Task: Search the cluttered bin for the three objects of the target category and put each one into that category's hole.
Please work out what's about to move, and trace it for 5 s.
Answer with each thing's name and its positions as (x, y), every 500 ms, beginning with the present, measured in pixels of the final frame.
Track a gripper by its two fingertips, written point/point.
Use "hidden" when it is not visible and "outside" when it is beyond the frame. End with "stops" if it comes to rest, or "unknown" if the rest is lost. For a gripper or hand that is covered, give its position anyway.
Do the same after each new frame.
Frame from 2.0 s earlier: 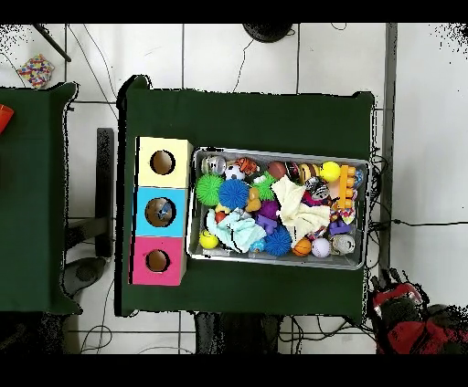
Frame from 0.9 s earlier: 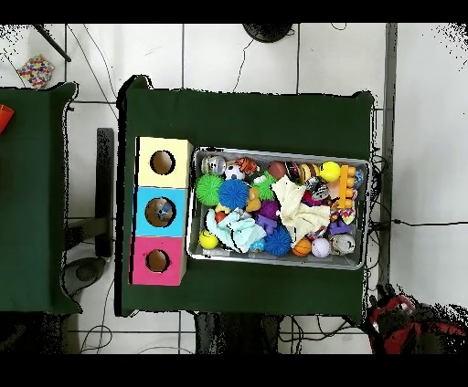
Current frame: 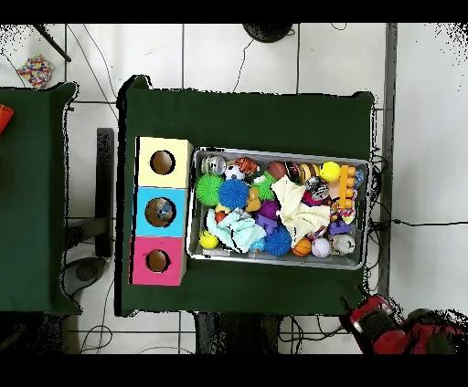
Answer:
gripper: (347, 293)/(358, 284) (338, 285)/(349, 277) (333, 281)/(345, 275) (315, 280)/(326, 273) (309, 281)/(320, 274) (312, 278)/(324, 271) (304, 275)/(315, 268) (285, 287)/(292, 276) (289, 309)/(293, 296) (302, 320)/(306, 307) (310, 316)/(316, 303)

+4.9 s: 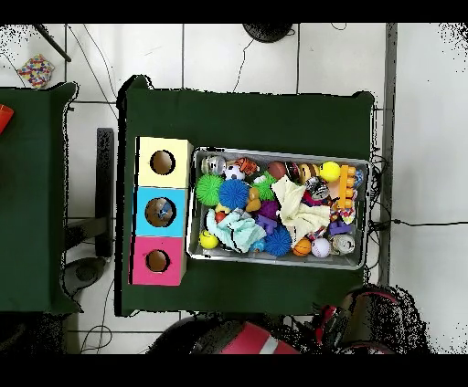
gripper: (308, 320)/(313, 306) (323, 305)/(332, 293) (331, 295)/(341, 285) (324, 273)/(336, 264) (317, 253)/(329, 245) (310, 253)/(322, 245) (304, 260)/(315, 252) (307, 258)/(319, 251) (314, 255)/(327, 249) (313, 253)/(326, 247) (310, 250)/(322, 244)

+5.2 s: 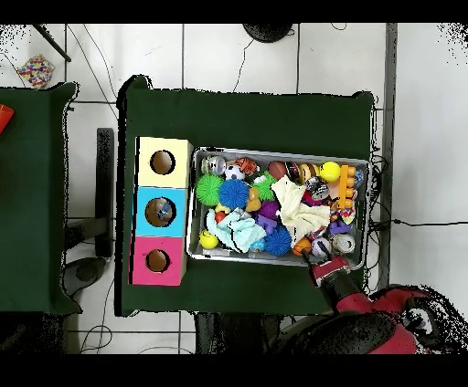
gripper: (306, 248)/(318, 242) (303, 246)/(315, 239) (301, 245)/(313, 239) (291, 243)/(303, 237) (291, 238)/(303, 232) (296, 228)/(309, 223) (299, 227)/(311, 222) (300, 230)/(312, 224) (299, 229)/(311, 224) (298, 223)/(309, 217) (296, 221)/(306, 215)

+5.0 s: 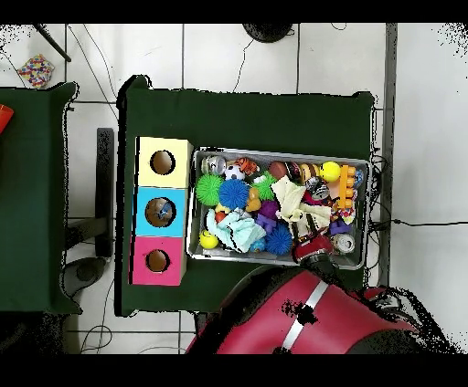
gripper: (296, 221)/(307, 215) (288, 221)/(297, 214) (284, 224)/(291, 216) (295, 227)/(301, 218) (300, 235)/(304, 225) (300, 235)/(303, 224) (307, 232)/(311, 222) (311, 228)/(315, 218) (305, 225)/(309, 215) (300, 223)/(304, 213) (290, 227)/(293, 217)

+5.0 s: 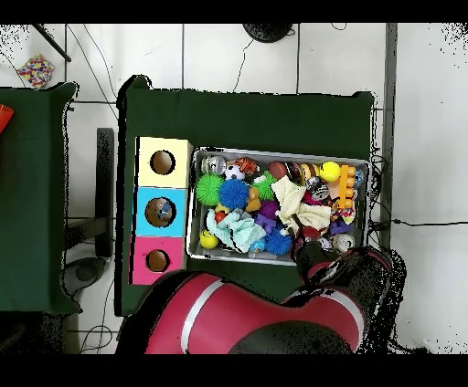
cream cloth: (299, 208) (299, 208) (299, 208) (299, 209) (299, 209) (299, 209) (298, 212) (295, 217) (287, 221) (271, 222) (259, 223)
gripper: (291, 226)/(294, 216) (289, 228)/(292, 217) (290, 229)/(293, 219) (291, 232)/(293, 221) (291, 232)/(294, 221) (293, 228)/(293, 228) (289, 233)/(289, 233) (286, 240)/(286, 240) (285, 241)/(285, 241) (273, 243)/(273, 243) (262, 247)/(262, 247)

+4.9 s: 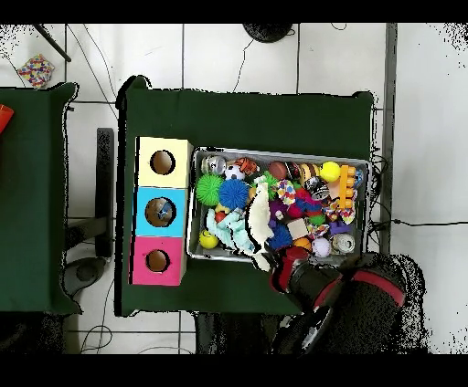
cream cloth: (260, 223) (255, 225) (248, 230) (246, 232) stops
gripper: (262, 247)/(262, 247) (259, 249)/(259, 249) (253, 259)/(254, 246) (253, 263)/(252, 249) (271, 276)/(270, 262) (297, 283)/(296, 269) (312, 285)/(311, 270) (332, 290)/(335, 275) (337, 289)/(340, 275) (342, 286)/(346, 273) (344, 283)/(349, 270)

